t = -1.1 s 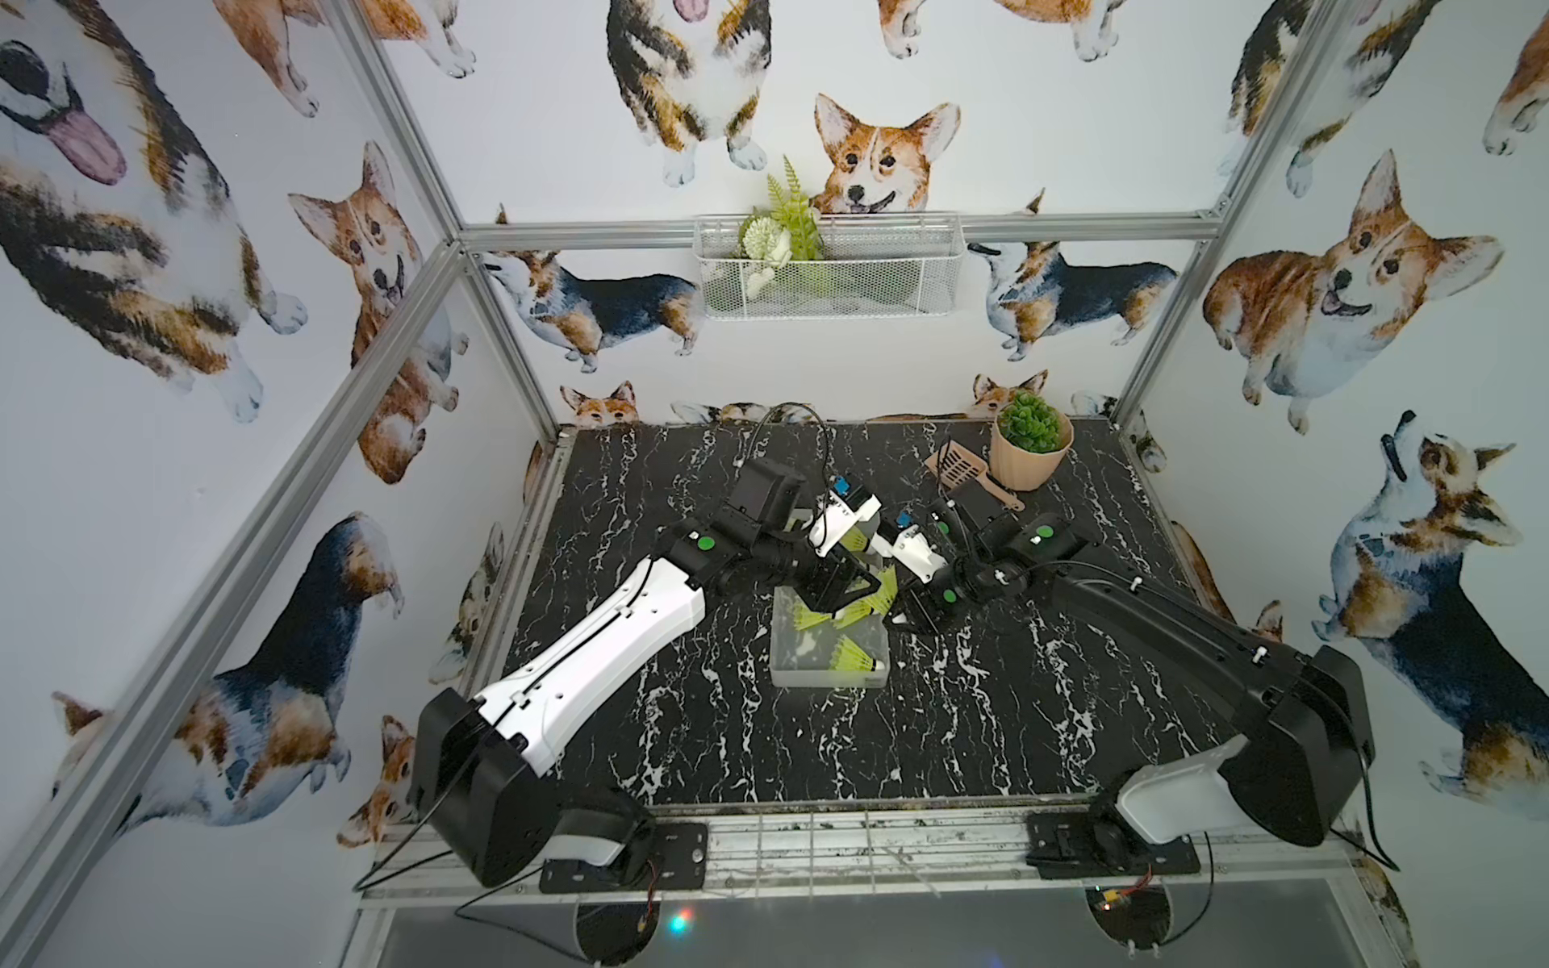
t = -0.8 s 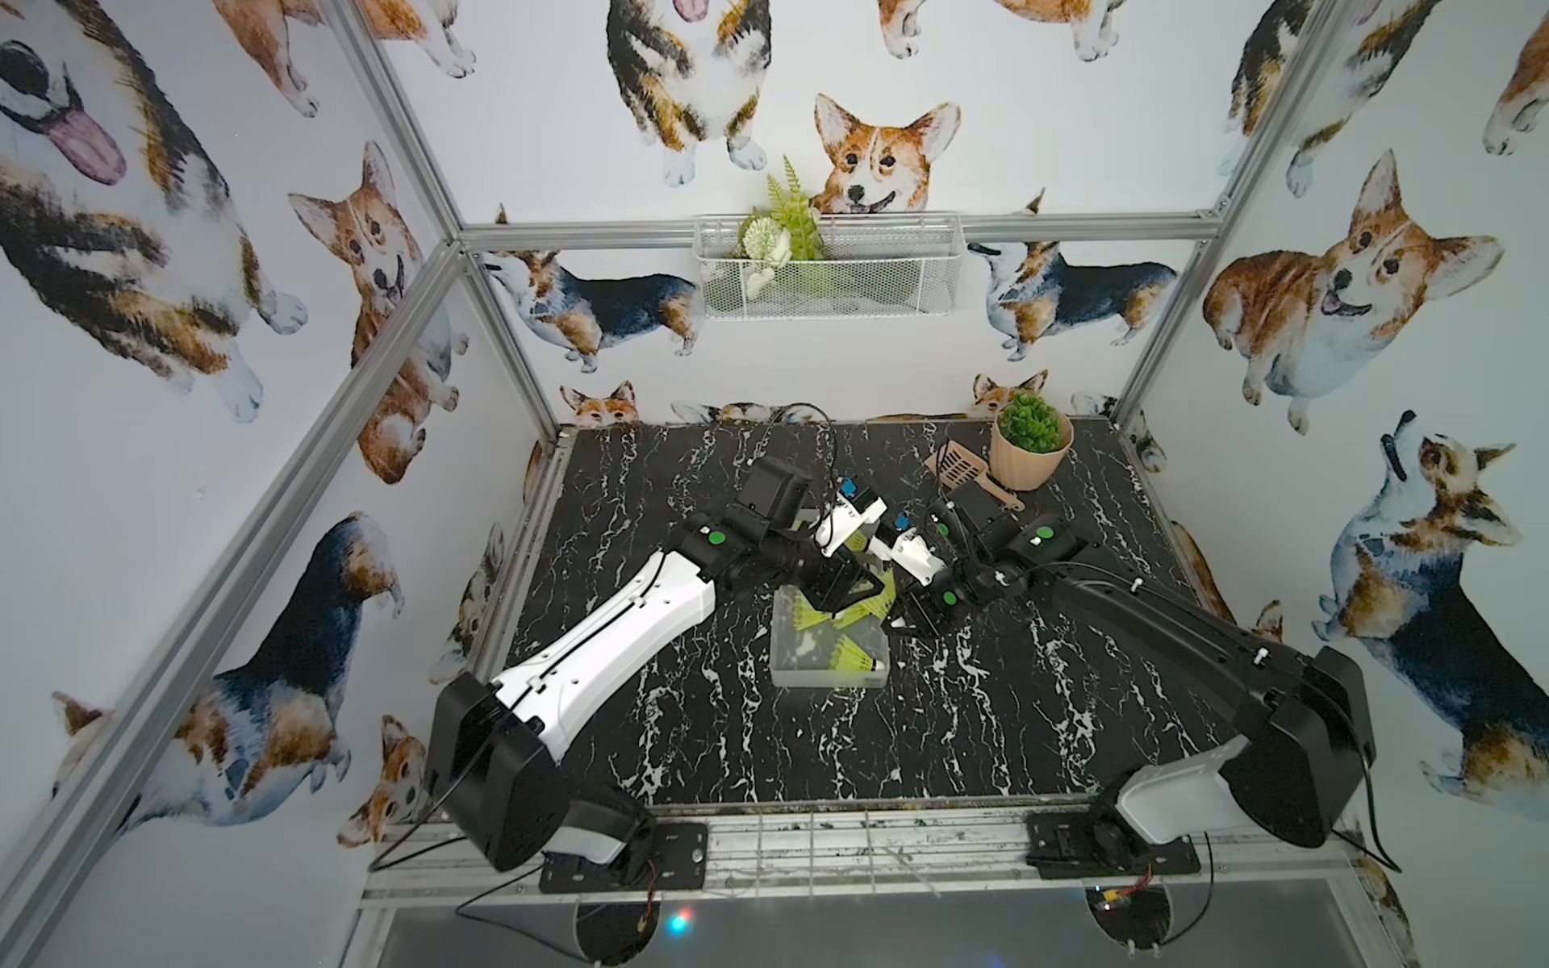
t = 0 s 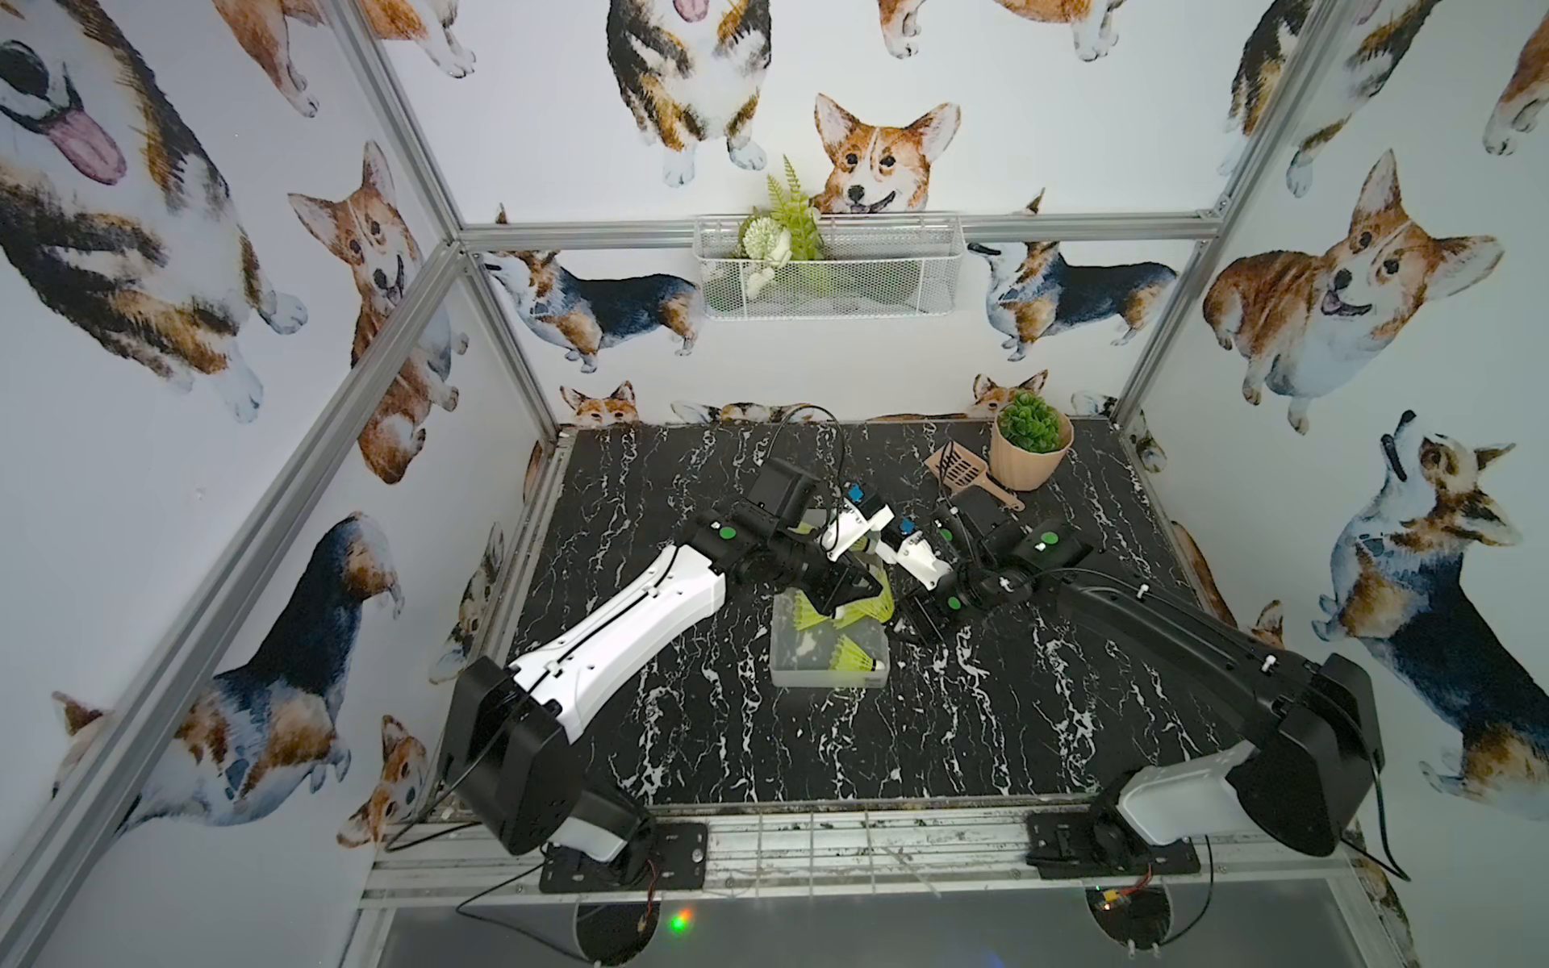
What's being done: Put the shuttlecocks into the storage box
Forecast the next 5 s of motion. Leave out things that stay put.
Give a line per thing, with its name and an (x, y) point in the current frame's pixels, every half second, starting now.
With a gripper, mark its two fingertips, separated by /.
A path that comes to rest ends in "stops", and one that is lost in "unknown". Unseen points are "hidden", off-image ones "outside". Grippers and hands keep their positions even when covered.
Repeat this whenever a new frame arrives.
yellow-green shuttlecock: (879, 595) (848, 603) (816, 617) (810, 636) (813, 648) stops
left gripper: (874, 595)/(881, 586) (842, 599)/(851, 586) (806, 620)/(811, 603) (801, 639)/(806, 623) (805, 649)/(810, 634) (806, 656)/(811, 641) (804, 662)/(811, 644) (802, 665)/(812, 642) (783, 658)/(794, 635) (750, 644)/(762, 622) (720, 632)/(734, 610)
right gripper: (893, 617)/(905, 598) (926, 617)/(923, 597) (944, 615)/(937, 595) (944, 615)/(937, 596) (944, 617)/(937, 597) (941, 618)/(933, 599) (937, 620)/(929, 600) (937, 620)/(929, 600) (948, 615)/(942, 595) (971, 607)/(966, 586) (995, 603)/(992, 581)

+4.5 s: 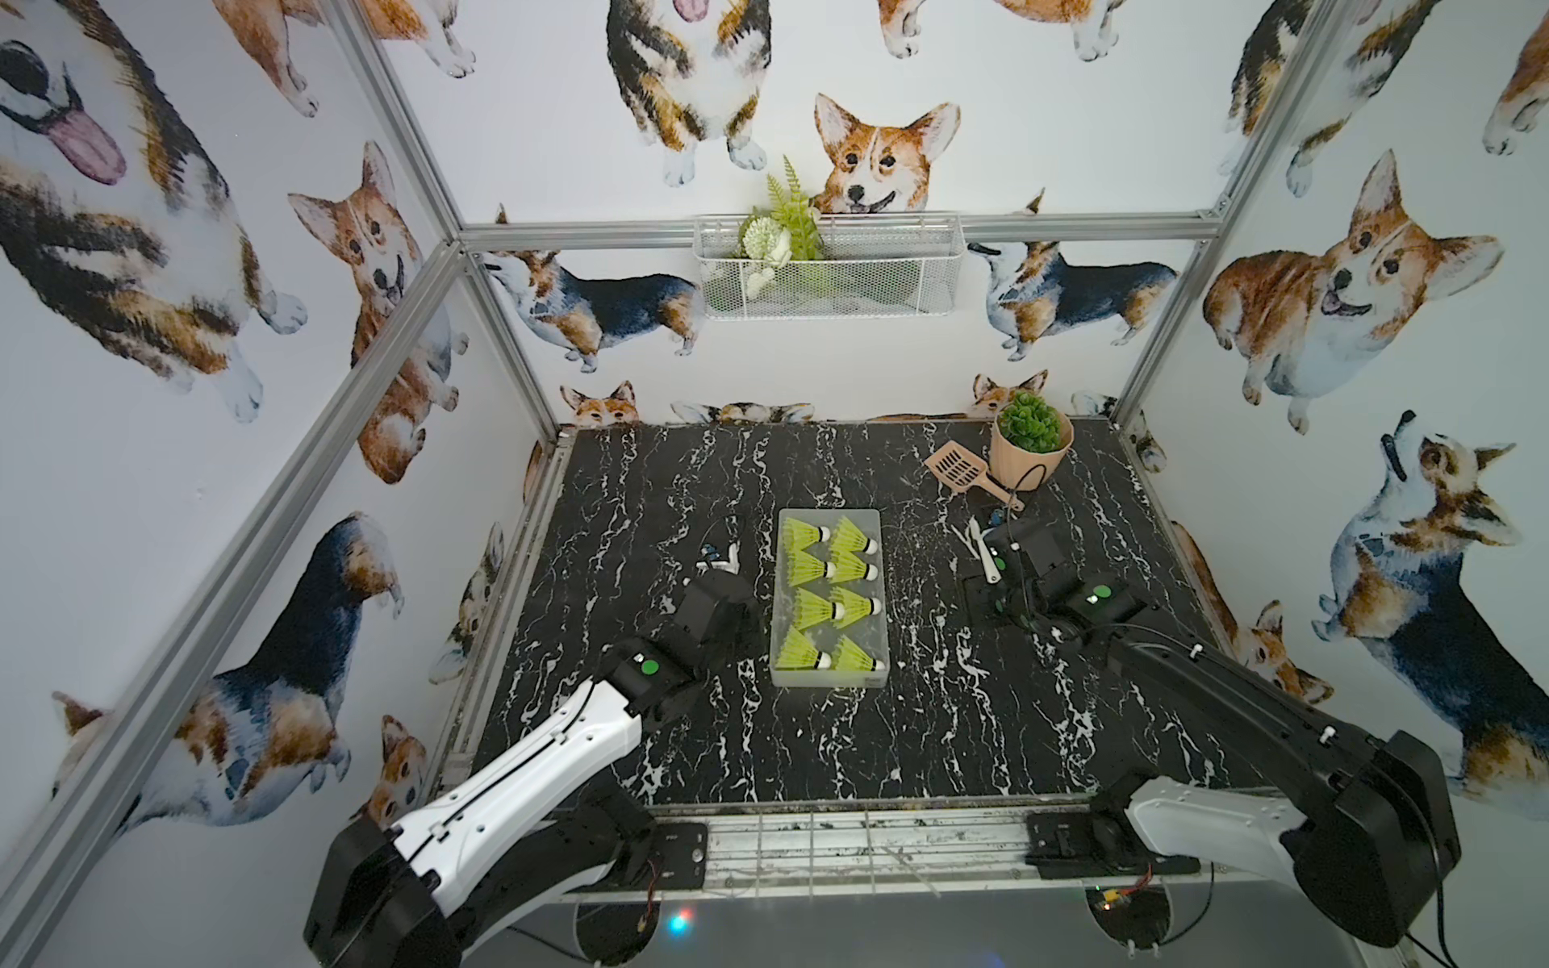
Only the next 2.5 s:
left gripper: (750, 644)/(762, 622) (720, 632)/(734, 610) (690, 620)/(705, 598) (669, 610)/(685, 589) (683, 610)/(697, 590) (685, 598)/(697, 578)
right gripper: (971, 607)/(966, 586) (995, 603)/(992, 581) (1019, 599)/(1018, 577) (1038, 596)/(1039, 574) stops

